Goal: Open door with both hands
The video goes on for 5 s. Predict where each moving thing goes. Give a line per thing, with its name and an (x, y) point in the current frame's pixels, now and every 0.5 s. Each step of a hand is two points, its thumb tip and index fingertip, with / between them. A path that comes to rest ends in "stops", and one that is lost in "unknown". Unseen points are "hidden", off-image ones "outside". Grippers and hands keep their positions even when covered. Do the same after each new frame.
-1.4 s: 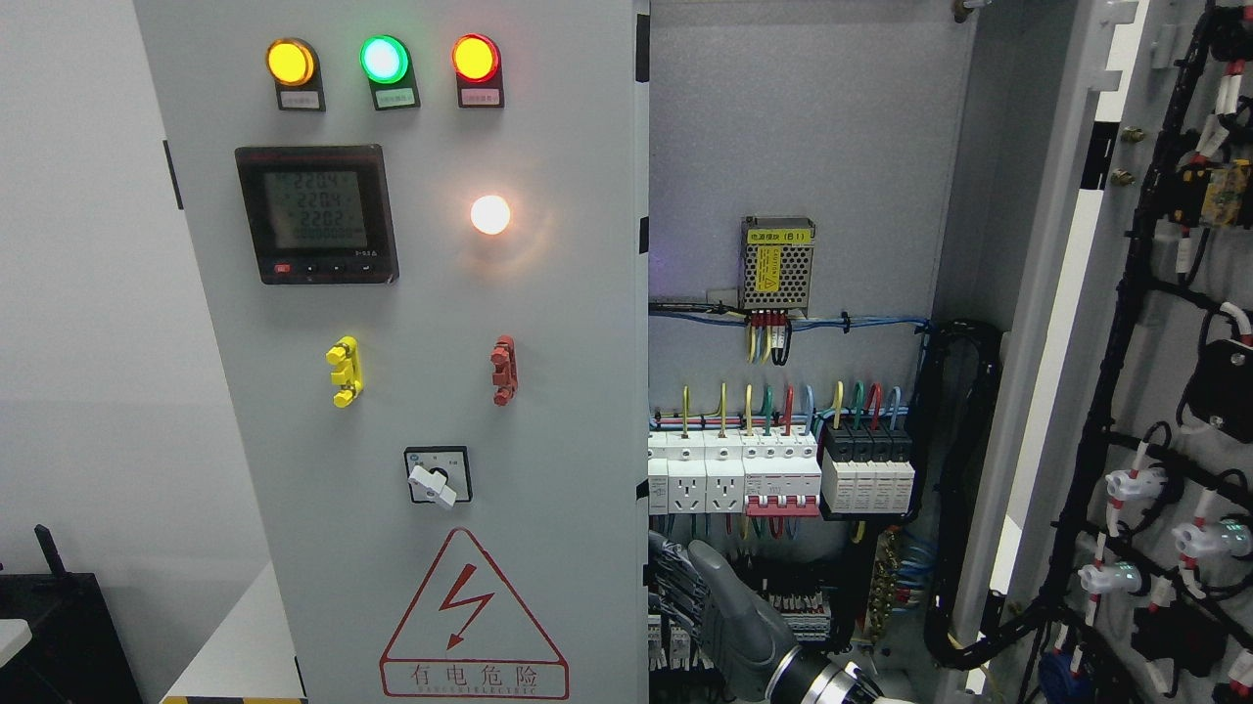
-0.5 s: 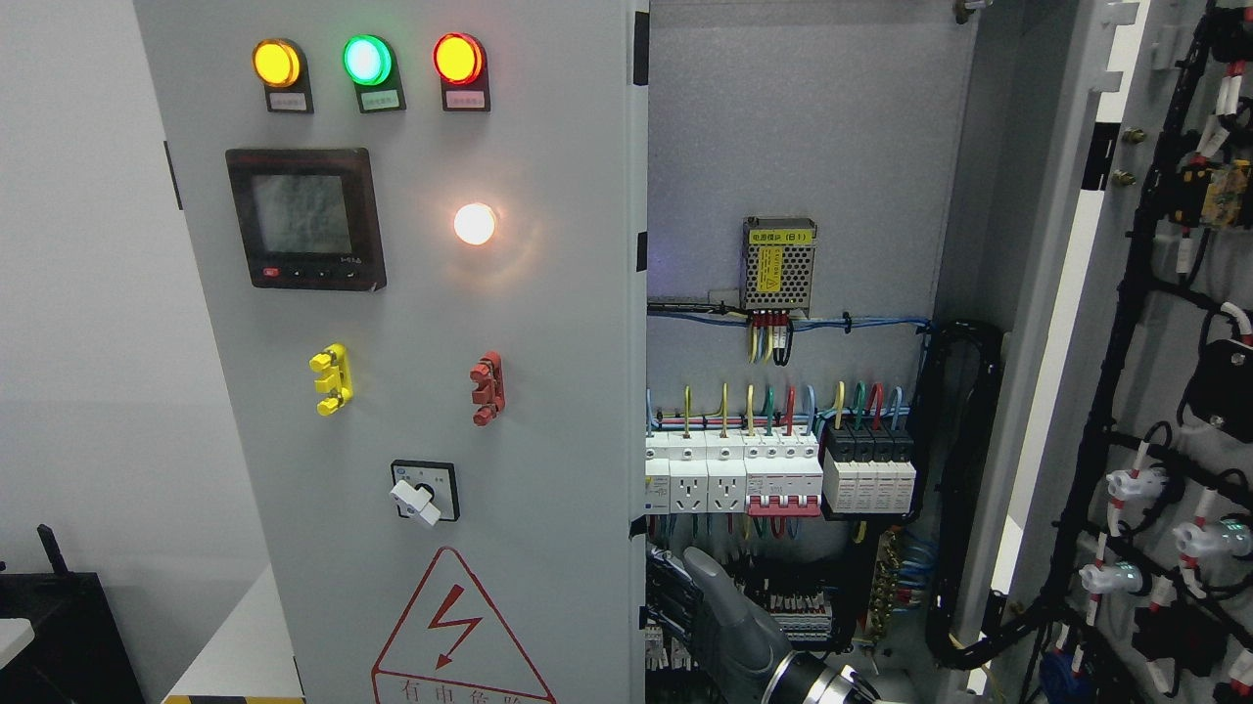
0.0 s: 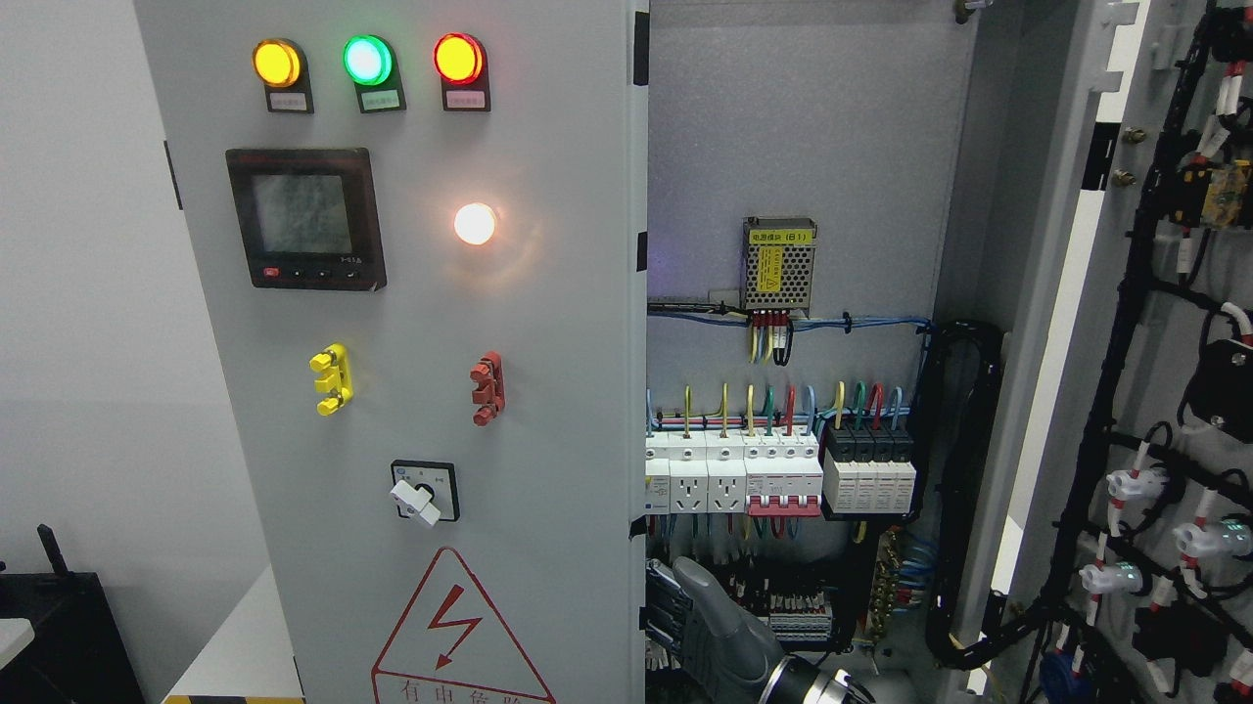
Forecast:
grey cabinet door with meter and indicator lamps: (423, 336) (420, 336) (416, 336) (409, 336) (398, 336) (378, 336) (351, 338) (314, 342) (275, 345) (226, 348) (167, 348)
right robot hand: (679, 561)/(632, 563) (669, 576)/(626, 580) (658, 591)/(619, 597) (646, 610)/(609, 624) (615, 643)/(586, 657) (586, 674)/(560, 694) outside outside outside outside outside

